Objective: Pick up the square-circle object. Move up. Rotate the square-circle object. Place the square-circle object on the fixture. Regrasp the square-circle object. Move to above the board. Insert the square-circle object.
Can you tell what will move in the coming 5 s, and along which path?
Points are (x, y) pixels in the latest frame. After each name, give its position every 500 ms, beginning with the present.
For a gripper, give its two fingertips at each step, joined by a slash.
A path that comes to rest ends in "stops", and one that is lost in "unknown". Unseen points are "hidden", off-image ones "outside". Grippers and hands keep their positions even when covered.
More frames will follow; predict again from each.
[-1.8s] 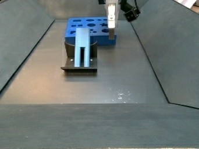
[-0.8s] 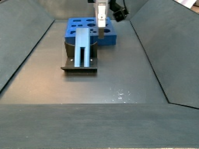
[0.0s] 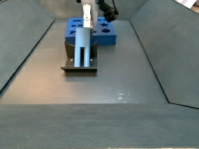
light blue square-circle two-pronged peg: (82, 47) (82, 47) (87, 41) (107, 25) (128, 12) (144, 10) (140, 14) (139, 16) (138, 16) (135, 16) (130, 17)
gripper: (90, 38)/(88, 29) (84, 38)/(81, 29) (88, 32)/(87, 27) (103, 17)/(104, 9) (124, 4)/outside (141, 0)/outside (140, 0)/outside outside outside outside outside

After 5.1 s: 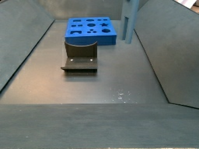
light blue square-circle two-pronged peg: (129, 17) (129, 18) (130, 20) (128, 32) (125, 44) (125, 44) (125, 45) stops
gripper: outside outside outside (135, 19)/(123, 19) (131, 33)/(121, 33) (131, 33)/(120, 33) (136, 33)/(116, 33) (141, 21)/(115, 20) (142, 14)/(117, 15) (139, 13)/(120, 17) (136, 12)/(123, 18)

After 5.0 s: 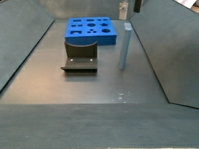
light blue square-circle two-pronged peg: (125, 46) (125, 46) (125, 46) (125, 46) (125, 46) (125, 46) (125, 46) (125, 46) (125, 44) (126, 36) (127, 22)
gripper: (136, 12)/(123, 18) (131, 11)/(128, 19) (127, 11)/(133, 19) (123, 11)/(138, 19) (120, 12)/(141, 18) (118, 13)/(143, 17) (116, 14)/(144, 16) (117, 17)/(143, 17) (115, 33)/(139, 33) (120, 31)/(131, 31) (121, 10)/(132, 11)

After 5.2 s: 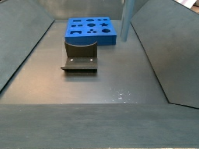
light blue square-circle two-pronged peg: (127, 16) (127, 2) (126, 0) (118, 0) (115, 0) (111, 0) (108, 0) (107, 0) (109, 0) (106, 1) (102, 4)
gripper: (121, 1)/(133, 2) outside outside outside outside outside outside outside outside outside outside

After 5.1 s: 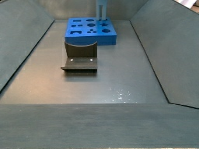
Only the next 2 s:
light blue square-circle two-pronged peg: (101, 5) (102, 5) (103, 5) (103, 7) (103, 12)
gripper: outside outside outside outside (107, 5)/(108, 7)

